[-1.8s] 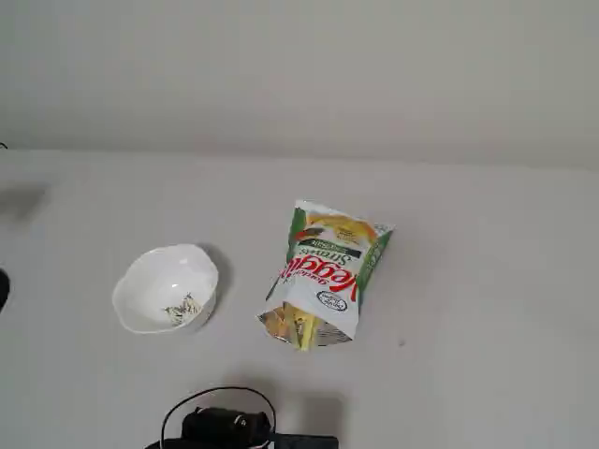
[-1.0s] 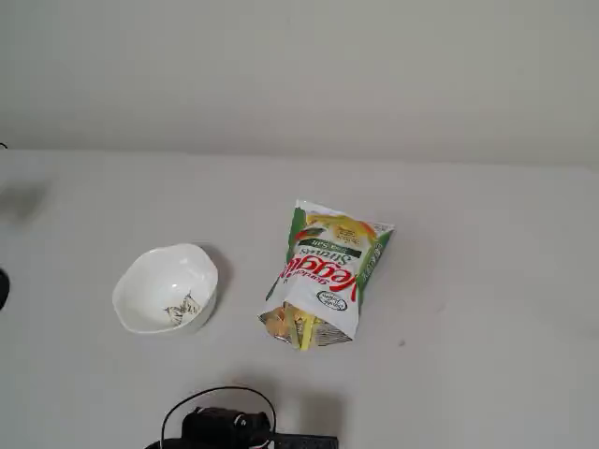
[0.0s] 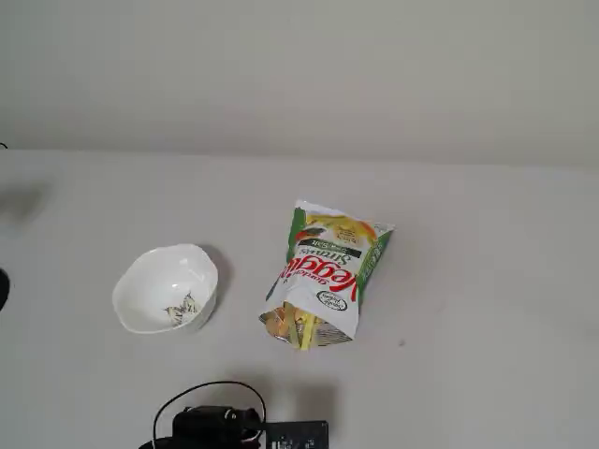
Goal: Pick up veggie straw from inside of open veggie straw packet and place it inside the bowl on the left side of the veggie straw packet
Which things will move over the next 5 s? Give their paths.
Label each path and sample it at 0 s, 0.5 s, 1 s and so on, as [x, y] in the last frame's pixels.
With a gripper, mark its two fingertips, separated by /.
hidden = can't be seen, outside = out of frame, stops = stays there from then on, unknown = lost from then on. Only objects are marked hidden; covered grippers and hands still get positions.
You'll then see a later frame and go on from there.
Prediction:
yellow veggie straw: [309, 328] [309, 328] [309, 328] hidden hidden hidden hidden [290, 322] [235, 301] [189, 285] [185, 294]
black robot gripper: outside [253, 430]/[264, 434] [283, 357]/[300, 361] [293, 339]/[312, 343] [298, 334]/[319, 339] [301, 334]/[318, 339] [304, 336]/[316, 340] [283, 328]/[293, 332] [226, 307]/[238, 311] [179, 290]/[191, 295] [167, 292]/[180, 297]

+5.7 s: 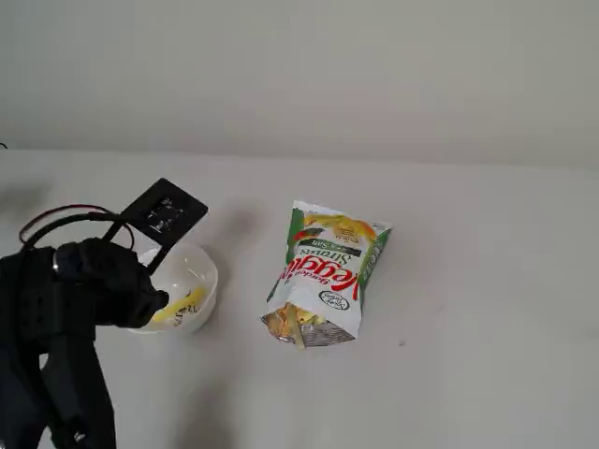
black robot gripper: [150, 295]/[165, 300] [135, 308]/[148, 313] [126, 316]/[139, 320] outside outside outside outside outside outside outside outside

